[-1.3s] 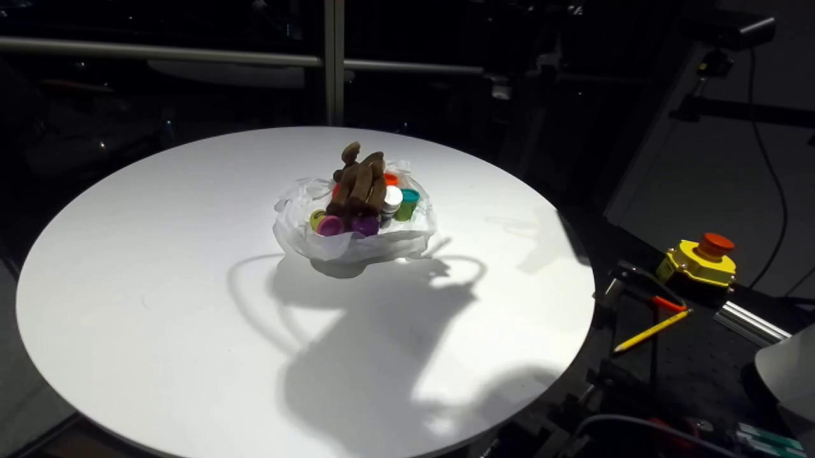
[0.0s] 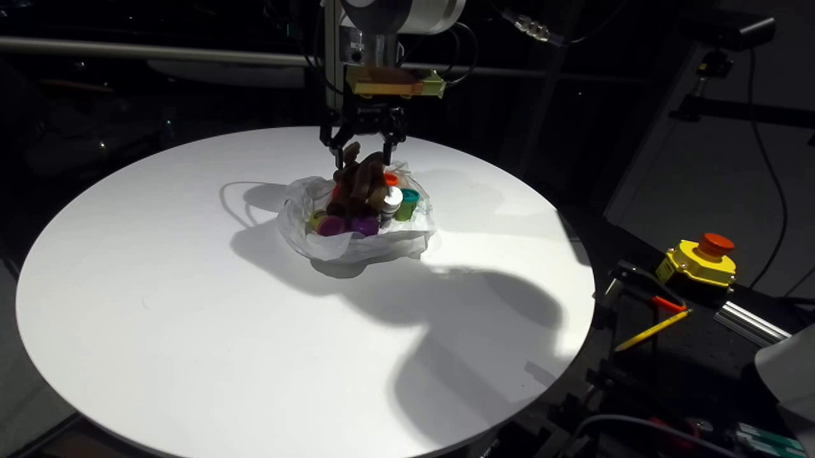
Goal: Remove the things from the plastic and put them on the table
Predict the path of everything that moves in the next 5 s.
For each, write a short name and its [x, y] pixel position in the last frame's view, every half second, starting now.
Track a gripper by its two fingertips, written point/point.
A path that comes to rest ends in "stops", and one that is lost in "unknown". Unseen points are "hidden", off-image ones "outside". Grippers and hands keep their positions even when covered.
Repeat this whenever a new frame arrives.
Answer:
brown plush moose: [358, 183] [354, 180] [363, 157] [411, 132] [469, 179] [473, 202] stops
gripper: [385, 163]/[342, 168] [372, 181]/[352, 183] [360, 145]/[353, 145] [426, 123]/[419, 122] [473, 175]/[467, 175] [490, 178]/[465, 182] [474, 125]/[430, 130] [443, 163]/[396, 165] [438, 190]/[393, 188] [431, 195]/[387, 190] [425, 197]/[383, 193]

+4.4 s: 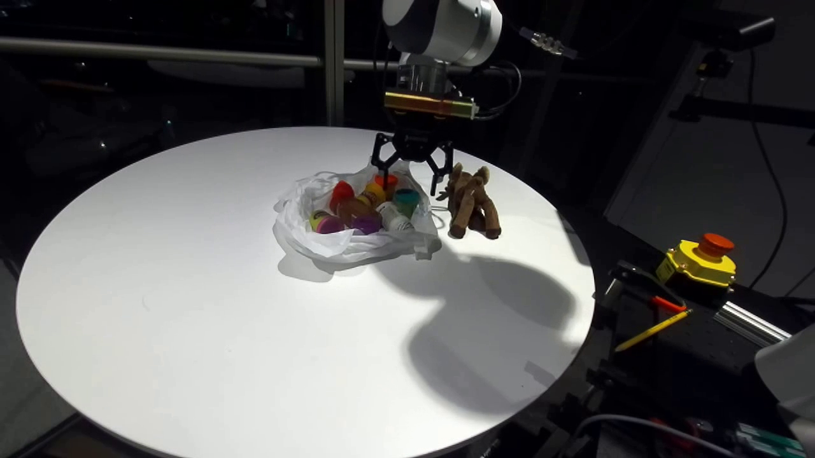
green tub with teal lid: [406, 205] [406, 205] [403, 203] [401, 191] [422, 170] [455, 164] [477, 179] [500, 193] [503, 198] stops
gripper: [432, 195]/[388, 191] [426, 196]/[384, 192] [416, 202]/[391, 200] [415, 195]/[391, 192] [427, 162]/[402, 156] [485, 158]/[462, 150] [518, 170]/[495, 161] [515, 197]/[493, 190] [520, 193]/[486, 183] [510, 143]/[471, 131] [444, 122]/[397, 108]

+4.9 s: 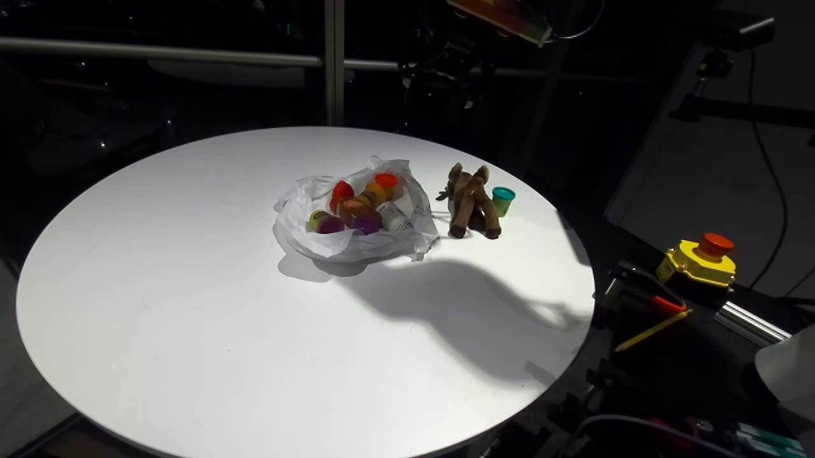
yellow tub with red lid: [386, 187] [386, 187] [386, 187] [386, 187] [384, 184] [383, 180] [399, 156] [416, 142] [431, 167] [443, 191] [443, 205]
gripper: [453, 119]/[408, 104] [410, 164]/[364, 153] [406, 185]/[364, 177] [403, 188]/[364, 180] [398, 189]/[375, 184] [393, 185]/[372, 179] [390, 159]/[367, 151] [436, 143]/[413, 135] [456, 171]/[433, 165] [454, 192]/[431, 190] [458, 203]/[430, 202]

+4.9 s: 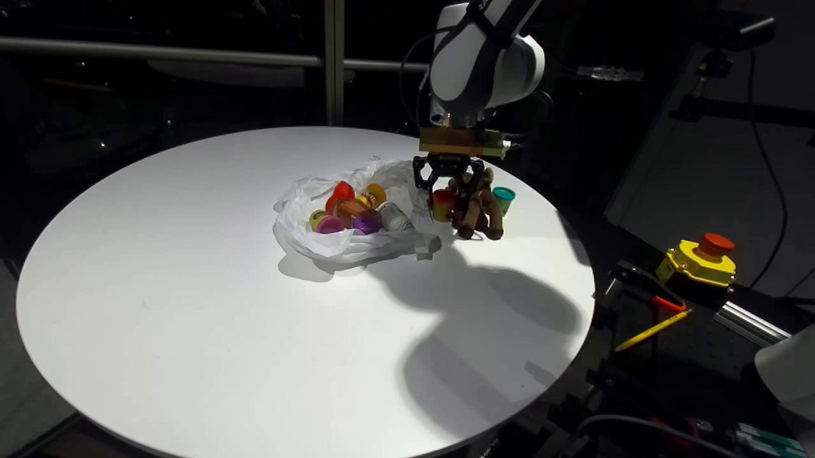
white pill bottle: [395, 218] [395, 218] [395, 218] [395, 218] [395, 218] [395, 218] [395, 219] [393, 212] [383, 193] [385, 251] [393, 319]
gripper: [455, 205]/[432, 204] [457, 168]/[416, 163] [433, 170]/[389, 170] [436, 191]/[394, 199] [427, 202]/[388, 214] [419, 214]/[383, 228] [408, 217]/[389, 225] [408, 215]/[388, 222] [396, 178]/[375, 184] [399, 247]/[378, 263] [403, 301]/[389, 327]

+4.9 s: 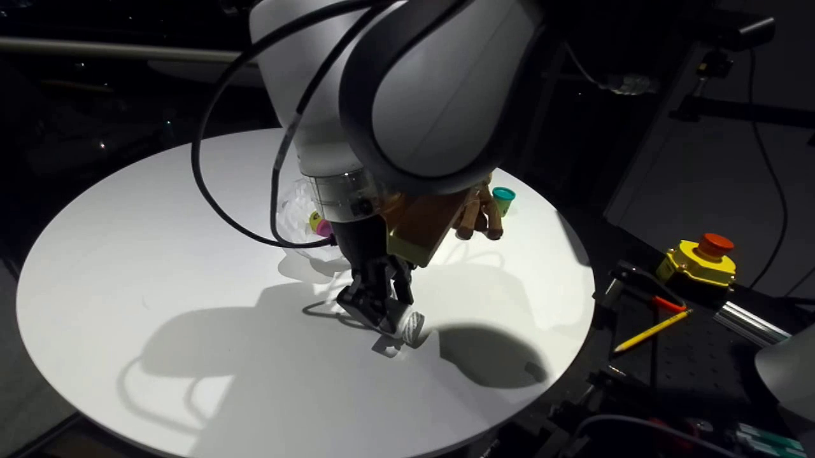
yellow tub with orange-yellow lid: hidden hidden [371, 197] [371, 197] [371, 197] [371, 197] [371, 197] [370, 193] [371, 181] [409, 230] [439, 279]
gripper: [405, 302]/[390, 327] [394, 266]/[365, 306] [398, 190]/[354, 208] [398, 188]/[353, 193] [394, 188]/[352, 184] [397, 194]/[358, 186] [392, 199]/[360, 191] [382, 200]/[365, 195] [379, 172]/[358, 167] [409, 192]/[382, 192] [450, 274]/[425, 284]

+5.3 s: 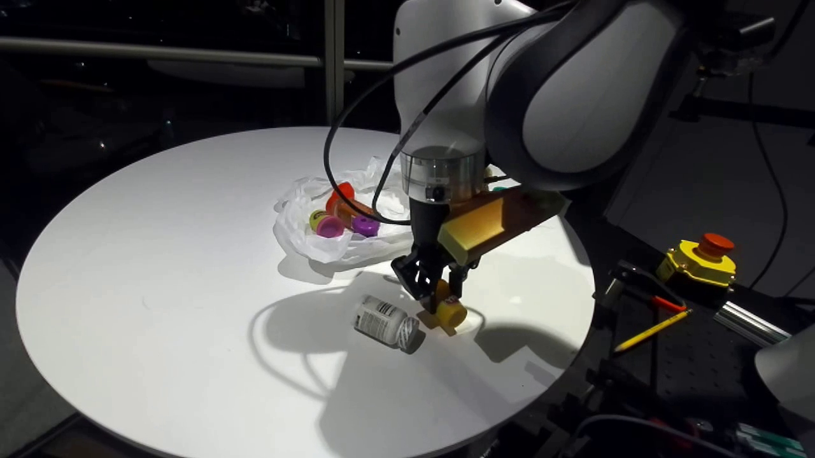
yellow tub with orange-yellow lid: [444, 304] [456, 303] [483, 299] [462, 302] [458, 303] [458, 303] [474, 300] stops
purple plastic cup: [365, 226] [365, 226] [365, 226] [365, 226] [365, 226] [365, 226] [369, 225] [377, 199] [440, 190] [471, 219] [471, 238]
gripper: [452, 294]/[430, 307] [442, 261]/[400, 287] [406, 182]/[358, 199] [397, 187]/[352, 203] [400, 209]/[356, 224] [393, 221]/[351, 232] [385, 225]/[360, 230] [389, 198]/[363, 201] [460, 178]/[435, 183] [490, 210]/[468, 216] [482, 217]/[456, 226]

